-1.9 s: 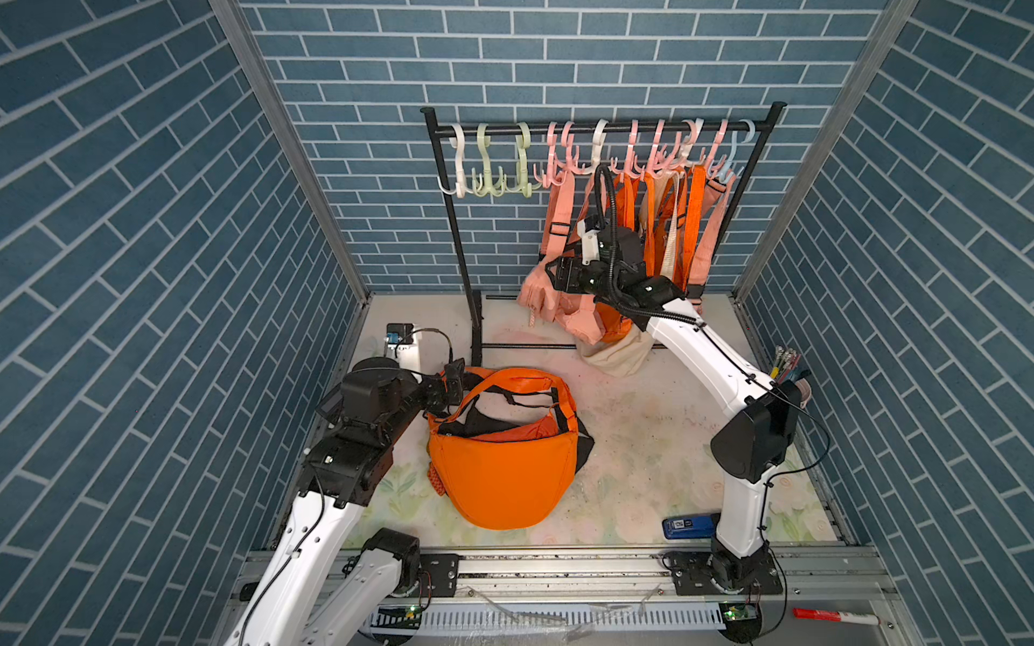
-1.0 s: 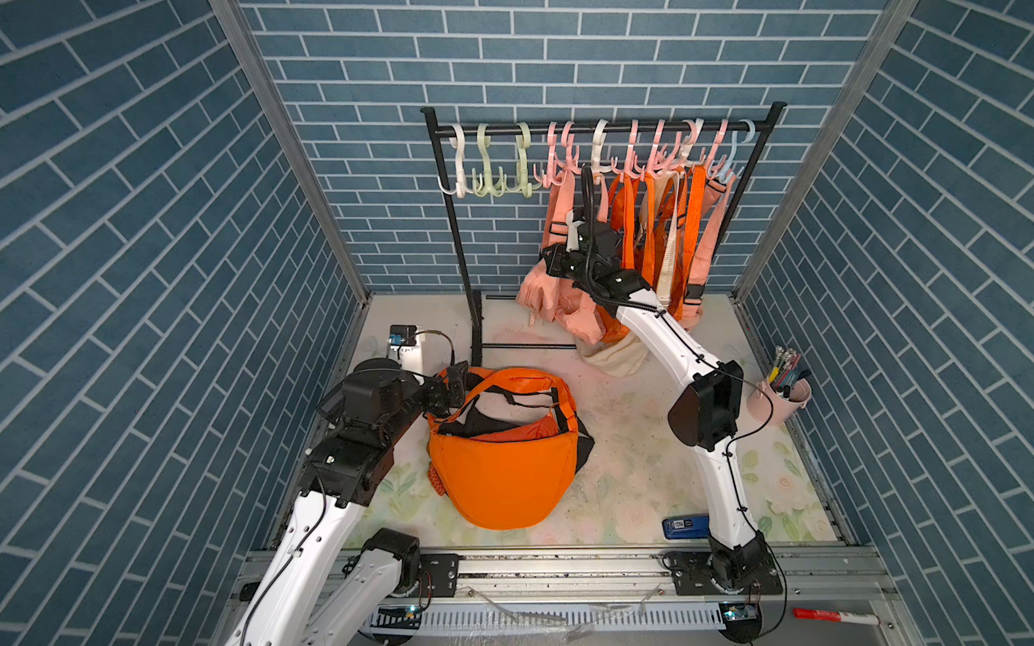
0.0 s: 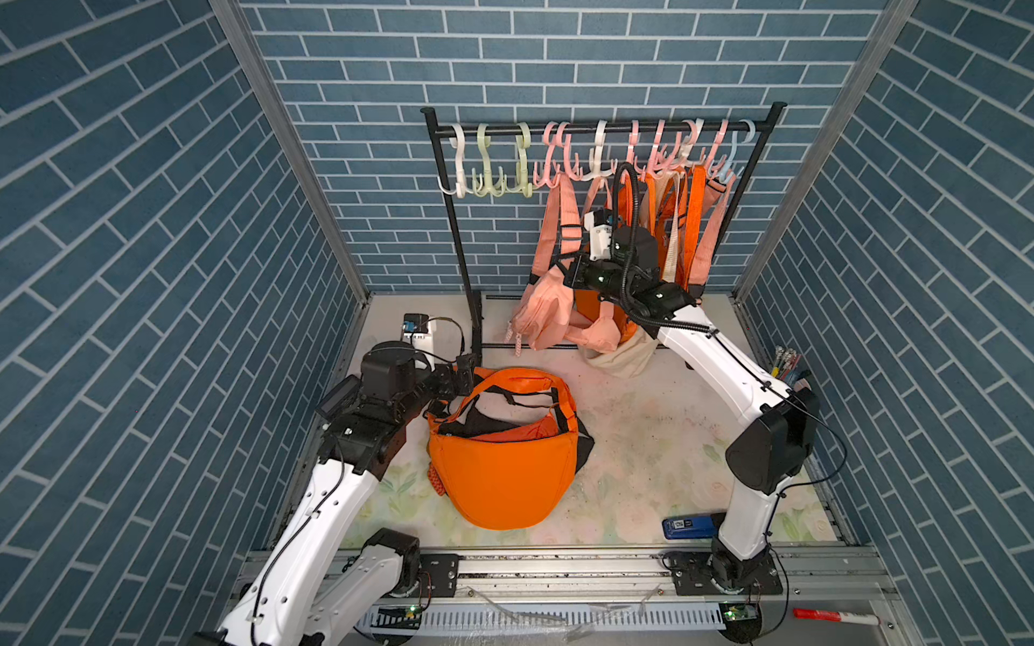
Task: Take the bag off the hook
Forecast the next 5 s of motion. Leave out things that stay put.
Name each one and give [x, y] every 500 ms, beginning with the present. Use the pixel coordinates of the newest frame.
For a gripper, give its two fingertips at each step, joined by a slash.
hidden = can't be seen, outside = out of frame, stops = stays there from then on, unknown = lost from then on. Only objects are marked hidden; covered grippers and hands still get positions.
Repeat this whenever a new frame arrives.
pink sling bag: [548, 283] [566, 286] [574, 289] [580, 292] [584, 292] [585, 283] [582, 273] [572, 284] [549, 302] [507, 350] [485, 422]
robot's left gripper: [430, 355]/[475, 357] [457, 300]/[498, 301] [506, 249]/[544, 255] [547, 233]/[577, 241] [574, 234]/[574, 234] [572, 227]/[573, 227] [561, 206]/[563, 207] [535, 198]/[537, 199] [484, 222]/[486, 223] [419, 274]/[421, 275] [374, 357]/[377, 358]
robot's right gripper: [557, 258]/[558, 258] [571, 255]/[571, 255] [589, 254]/[589, 255] [602, 261]/[602, 261] [605, 262]/[605, 262] [605, 254]/[605, 254] [604, 239]/[604, 239] [605, 246]/[605, 247] [586, 287]/[586, 287] [563, 331]/[563, 331] [544, 382]/[544, 382]

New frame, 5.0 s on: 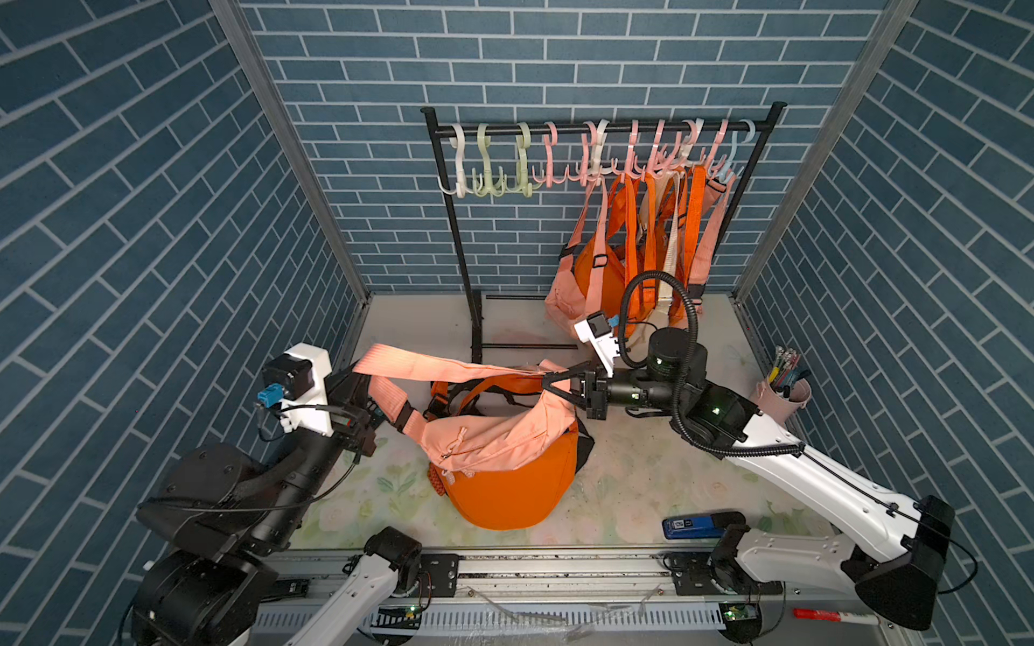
pink sling bag: [485, 422] [481, 450] [488, 454] [503, 433] stops
robot's left gripper: [374, 357]/[377, 357] [365, 418]/[367, 419] [436, 369]/[438, 370] [462, 323]/[463, 324] [478, 337]/[480, 337] [475, 343]/[494, 346] [453, 304]/[496, 310] [431, 310]/[479, 317] [436, 320]/[482, 325] stops
robot's right gripper: [544, 382]/[544, 382] [528, 436]/[529, 435] [547, 413]/[548, 413] [562, 409]/[562, 409] [558, 410]/[561, 411] [556, 410]/[572, 412] [570, 382]/[592, 380] [584, 304]/[606, 304] [591, 236]/[610, 239] [592, 224]/[606, 227] [595, 225]/[595, 225]

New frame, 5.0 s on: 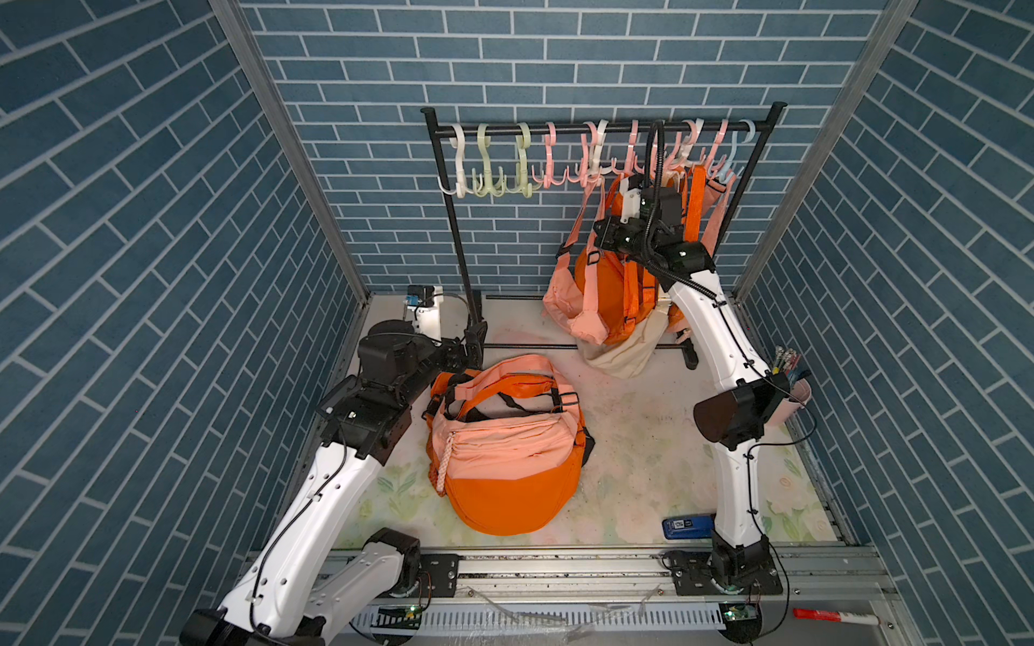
pink sling bag: [575, 286] [583, 294] [586, 298] [586, 297] [585, 300] [585, 300] [583, 300] [589, 292] [590, 289] [583, 292] [568, 318]
robot's left gripper: [441, 319]/[486, 325] [462, 318]/[503, 326] [480, 272]/[522, 284] [503, 243]/[541, 256] [526, 233]/[560, 249] [552, 229]/[583, 244] [574, 220]/[584, 225] [586, 227]/[587, 227] [581, 209]/[582, 210] [557, 190]/[558, 191] [516, 228]/[518, 229]
robot's right gripper: [595, 225]/[595, 225] [609, 224]/[609, 224] [613, 225]/[613, 225] [614, 229]/[614, 229] [613, 230]/[613, 230] [610, 242]/[610, 242] [610, 243]/[610, 243] [612, 234]/[613, 234] [612, 217]/[613, 217] [625, 222]/[626, 222] [633, 246]/[634, 245]

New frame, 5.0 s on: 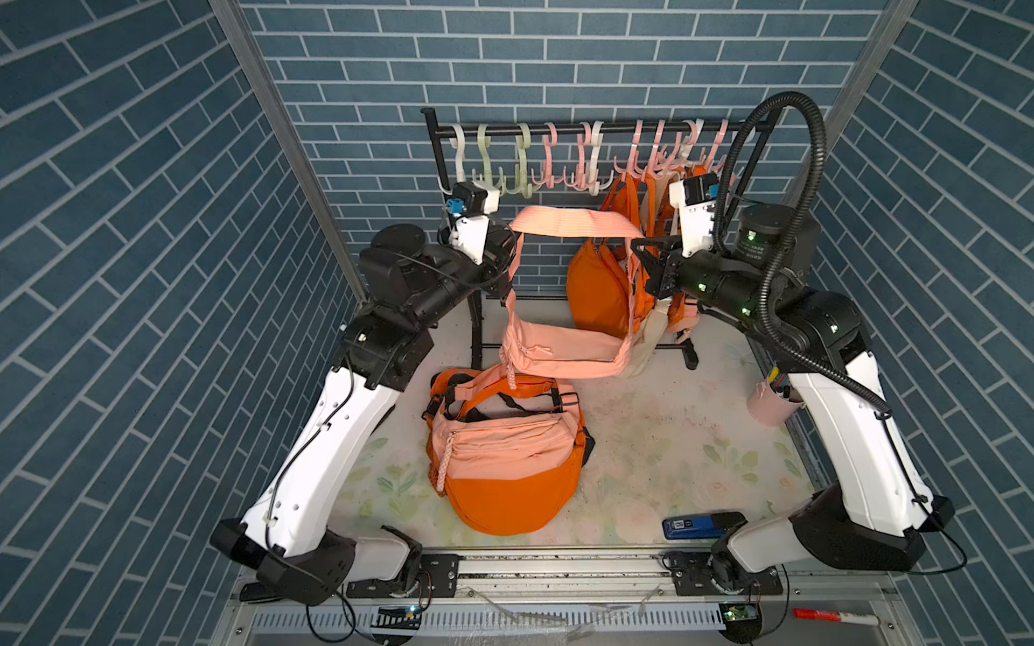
pink sling bag: [570, 315] [542, 357] [514, 399] [509, 429] [505, 445] [507, 447] [506, 441] [505, 436] [504, 427] [504, 410] [504, 401]
robot's left gripper: [519, 226]/[520, 227] [486, 273]/[488, 275] [447, 319]/[449, 321] [434, 365]/[436, 367] [432, 402]/[434, 404] [451, 381]/[453, 382] [460, 364]/[462, 365] [462, 362]/[463, 362] [466, 358]/[468, 358] [424, 355]/[447, 358] [414, 351]/[441, 352]
robot's right gripper: [633, 243]/[634, 243] [619, 282]/[620, 282] [595, 317]/[595, 317] [590, 347]/[591, 346] [587, 374]/[587, 374] [583, 363]/[583, 362] [577, 353]/[578, 353] [568, 347]/[568, 347] [564, 351]/[564, 351] [586, 347]/[590, 346] [586, 349]/[601, 347]

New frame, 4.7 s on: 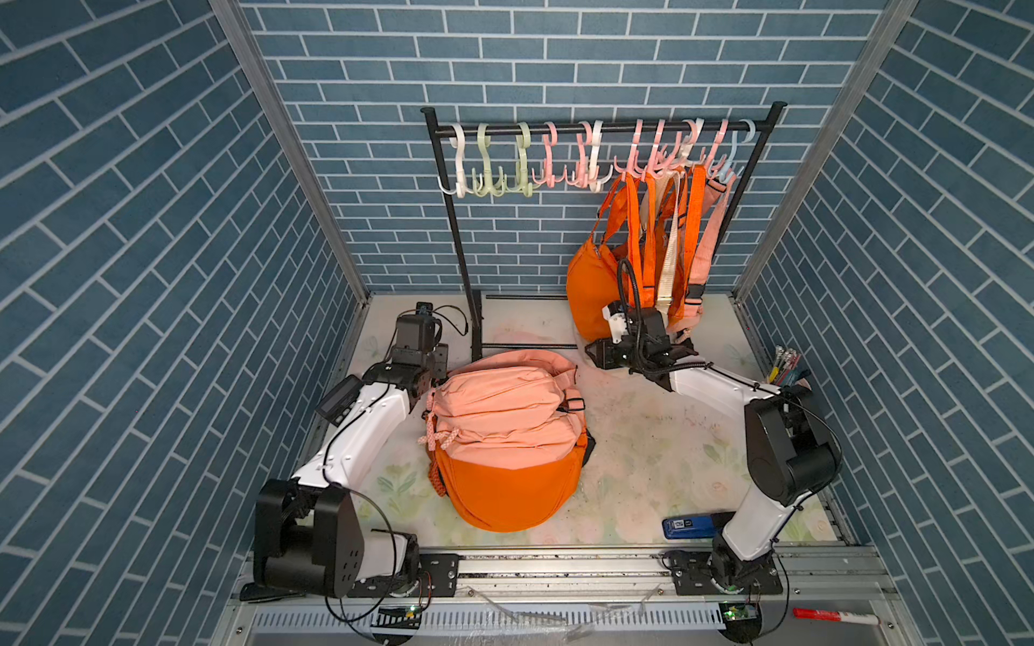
robot's left gripper: [412, 350]/[438, 352] [432, 354]/[458, 357] [412, 348]/[457, 351] [412, 345]/[461, 349] [417, 346]/[466, 350] [420, 346]/[468, 351] [420, 346]/[469, 352] [421, 346]/[469, 352] [418, 345]/[468, 350] [426, 343]/[474, 348] [485, 295]/[527, 303]
robot's right gripper: [586, 349]/[600, 348] [586, 346]/[601, 344] [603, 326]/[618, 324] [622, 272]/[637, 271] [615, 255]/[636, 254] [618, 261]/[638, 258] [628, 258]/[628, 258] [618, 261]/[618, 260] [588, 263]/[588, 263] [596, 269]/[596, 268] [608, 276]/[609, 276]

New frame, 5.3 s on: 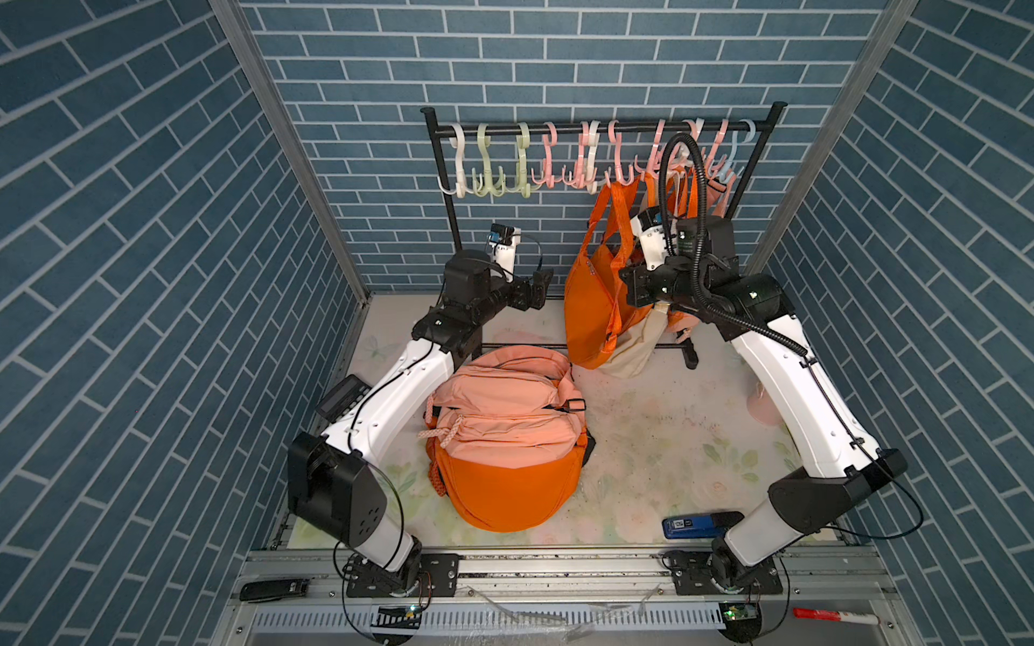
orange crescent bag: [599, 294] [603, 294] [599, 294] [597, 295] [596, 296] [596, 297] [596, 280] [602, 286] [600, 287] [585, 282] [570, 270]
pink plastic hook: [617, 157] [619, 157] [619, 157] [617, 157] [616, 157] [614, 157] [601, 144] [591, 152] [582, 157] [576, 157] [574, 158]
robot's left gripper: [513, 261]/[552, 272] [556, 229]/[581, 240] [583, 206]/[601, 218] [595, 205]/[607, 213] [605, 202]/[606, 203] [603, 203]/[605, 204] [596, 174]/[597, 175] [585, 212]/[587, 213] [572, 188]/[573, 189] [539, 198]/[541, 199] [528, 190]/[529, 191]
robot's right gripper: [620, 274]/[620, 274] [620, 278]/[620, 278] [616, 278]/[616, 278] [613, 280]/[613, 279] [612, 282]/[612, 282] [620, 279]/[620, 279] [631, 236]/[631, 236] [645, 223]/[645, 223] [641, 208]/[641, 208] [635, 202]/[635, 202] [636, 190]/[636, 190]

